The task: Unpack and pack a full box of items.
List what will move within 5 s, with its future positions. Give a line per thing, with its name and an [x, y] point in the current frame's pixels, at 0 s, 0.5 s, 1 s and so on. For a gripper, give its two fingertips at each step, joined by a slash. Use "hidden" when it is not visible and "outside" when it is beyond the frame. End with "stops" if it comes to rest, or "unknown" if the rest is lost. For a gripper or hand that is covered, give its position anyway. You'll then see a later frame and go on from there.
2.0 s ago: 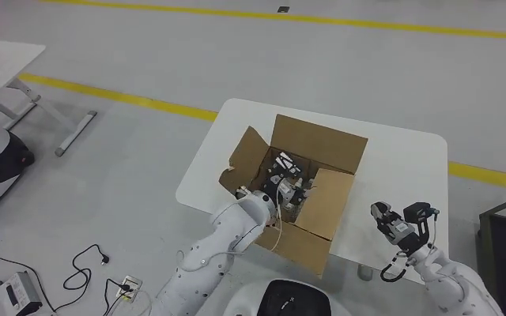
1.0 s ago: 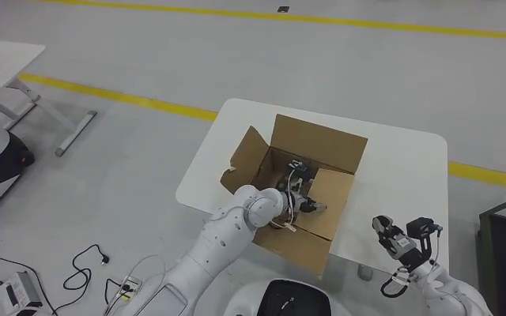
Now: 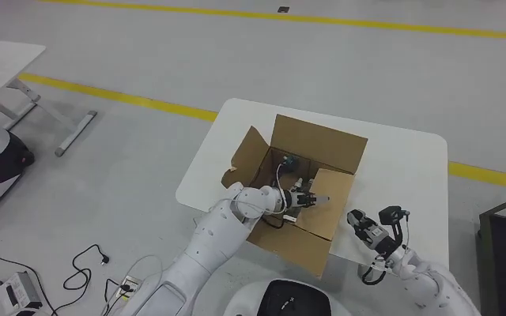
brown cardboard box: [294, 192] [292, 194] [291, 196] [292, 197] [295, 197] [296, 197] [296, 197] [296, 197] [307, 197] [314, 197] [321, 198]
clear plastic bottle with blue and white label: [293, 200] [296, 203] [299, 206] [300, 208] [300, 208] [300, 208] [300, 208] [298, 207] [307, 207] stops
green-handled adjustable wrench: hidden hidden [311, 213] [311, 213] [311, 213] [311, 213] [311, 213] [311, 213] [319, 213] [324, 212] [331, 213]
left gripper: [329, 198]/[321, 201] [342, 198]/[333, 200] [355, 198]/[344, 199] [370, 201]/[359, 202] [386, 206]/[375, 206] [393, 199]/[384, 200] [342, 200]/[338, 201] [307, 187]/[304, 188] [300, 183]/[297, 184] stops
right gripper: [349, 213]/[357, 212] [353, 211]/[361, 210] [357, 209]/[364, 208] [369, 214]/[379, 213] [388, 224]/[401, 224] [401, 226]/[414, 226] [389, 218]/[400, 210] [375, 205]/[386, 201] [384, 200]/[392, 200] [394, 199]/[402, 199] [405, 204]/[413, 206]

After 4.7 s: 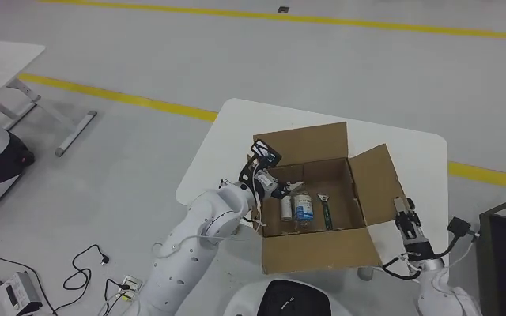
brown cardboard box: [317, 197] [325, 198] [329, 198] [333, 195] [333, 193] [330, 193] stops
clear plastic bottle with blue and white label: [304, 208] [312, 208] [322, 207] [325, 204] [323, 202] [320, 201] [318, 201] [318, 201] [318, 201] [316, 201] [314, 200]
small white spray bottle: [286, 205] [293, 204] [300, 203] [303, 198] [301, 194] [299, 194] stops
green-handled adjustable wrench: [326, 212] [335, 214] [339, 214] [342, 213] [341, 212] [338, 211] stops
right gripper: [398, 198]/[406, 199] [412, 209]/[419, 212] [417, 211]/[424, 214] [421, 215]/[426, 220] [423, 218]/[428, 226] [433, 215]/[446, 225] [450, 214]/[468, 221] [441, 215]/[448, 217] [422, 211]/[431, 212] [416, 213]/[424, 213] [417, 212]/[425, 212]

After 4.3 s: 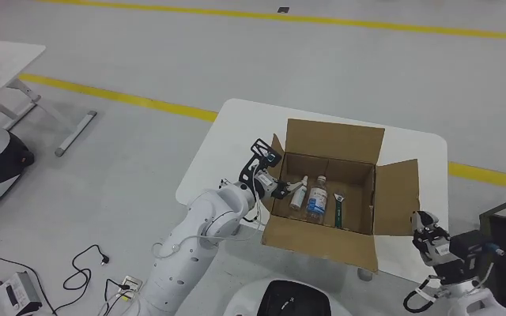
brown cardboard box: [330, 193] [328, 192] [326, 192] [324, 192] [322, 191] [320, 191] [318, 191] [316, 190] [315, 190] stops
clear plastic bottle with blue and white label: [317, 201] [315, 200] [313, 200] [310, 200] [308, 199] [306, 199] [304, 199] [301, 198] [299, 198] stops
small white spray bottle: [299, 194] [296, 193] [294, 192] [292, 191] [289, 190] [287, 189] [285, 188] [282, 187] [280, 186] [277, 185] [276, 185]
green-handled adjustable wrench: [338, 211] [336, 210] [334, 209] [332, 209] [330, 208] [328, 207] [327, 206] [325, 206] [323, 205] stops
left gripper: [302, 183]/[299, 185] [305, 183]/[301, 185] [307, 184]/[303, 185] [309, 184]/[306, 185] [312, 184]/[308, 185] [314, 184]/[310, 185] [317, 184]/[313, 185] [319, 184]/[315, 185] [322, 185]/[317, 185] [324, 185]/[320, 185] [326, 187]/[317, 184]
right gripper: [415, 213]/[424, 213] [416, 212]/[425, 212] [417, 211]/[426, 211] [418, 210]/[426, 210] [419, 209]/[427, 209] [420, 208]/[428, 208] [421, 207]/[429, 206] [422, 206]/[430, 205] stops

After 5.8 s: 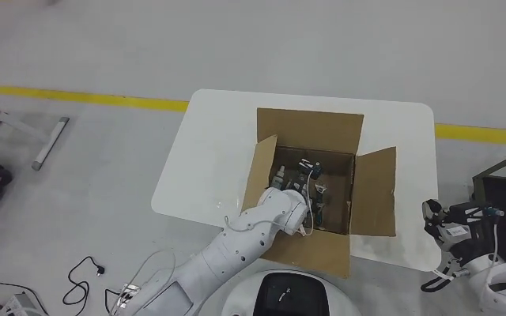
brown cardboard box: [311, 190] [311, 190] [311, 190] [311, 190] [311, 190] [311, 190] [311, 189] [313, 186] [320, 181] [327, 180] [337, 178]
clear plastic bottle with blue and white label: [296, 197] [296, 197] [295, 197] [294, 197] [284, 187] [272, 174] [263, 163] [254, 155] [255, 149] [268, 149] [268, 148]
small white spray bottle: [276, 185] [276, 185] [276, 185] [276, 185] [276, 185] [276, 185] [276, 185] [278, 183] [283, 180] [288, 180] [296, 179]
green-handled adjustable wrench: [319, 204] [319, 204] [319, 204] [319, 204] [319, 204] [319, 204] [319, 204] [323, 201] [333, 197] [339, 196] [349, 195]
left gripper: [318, 207]/[292, 192] [309, 205]/[286, 194] [306, 203]/[287, 195] [304, 201]/[287, 195] [293, 192]/[275, 187] [281, 182]/[264, 176] [271, 172]/[254, 167] [264, 164]/[245, 160] [265, 159]/[245, 154] [277, 159]/[259, 153] [277, 158]/[259, 153]
right gripper: [425, 203]/[432, 202] [425, 203]/[432, 202] [425, 202]/[433, 201] [425, 202]/[433, 201] [416, 203]/[426, 199] [404, 205]/[417, 197] [389, 206]/[403, 198] [384, 200]/[397, 199] [398, 192]/[410, 194] [408, 189]/[419, 193] [423, 187]/[429, 192]

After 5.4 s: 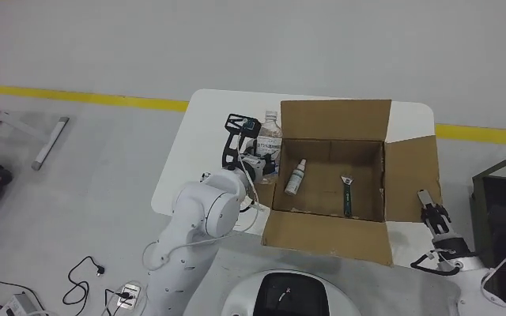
clear plastic bottle with blue and white label: [268, 146] [260, 135] [223, 140] [219, 159] [223, 168] [230, 185] [234, 198] [231, 201] stops
left gripper: [277, 157]/[259, 152] [269, 143]/[249, 134] [233, 146]/[213, 141] [229, 166]/[210, 162] [232, 175]/[214, 172] [238, 193]/[221, 188] [241, 206]/[225, 200] [239, 207]/[223, 203] [240, 208]/[223, 204] [245, 206]/[216, 197] [240, 184]/[206, 174]
right gripper: [421, 191]/[427, 197] [413, 193]/[419, 198] [419, 191]/[432, 198] [443, 195]/[463, 204] [472, 204]/[489, 208] [486, 209]/[501, 211] [481, 211]/[496, 213] [475, 212]/[488, 214] [478, 214]/[490, 216] [477, 213]/[490, 216] [472, 213]/[484, 214]

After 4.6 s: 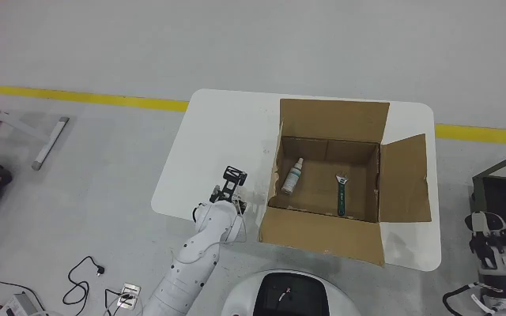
left gripper: [246, 205]/[214, 195] [247, 178]/[213, 170] [299, 152]/[269, 152] [328, 176]/[305, 168] [328, 171]/[322, 171] [327, 166]/[321, 167] [298, 161]/[293, 160] [279, 164]/[274, 163] [274, 164]/[269, 163] [267, 164]/[263, 163] [301, 162]/[296, 160]

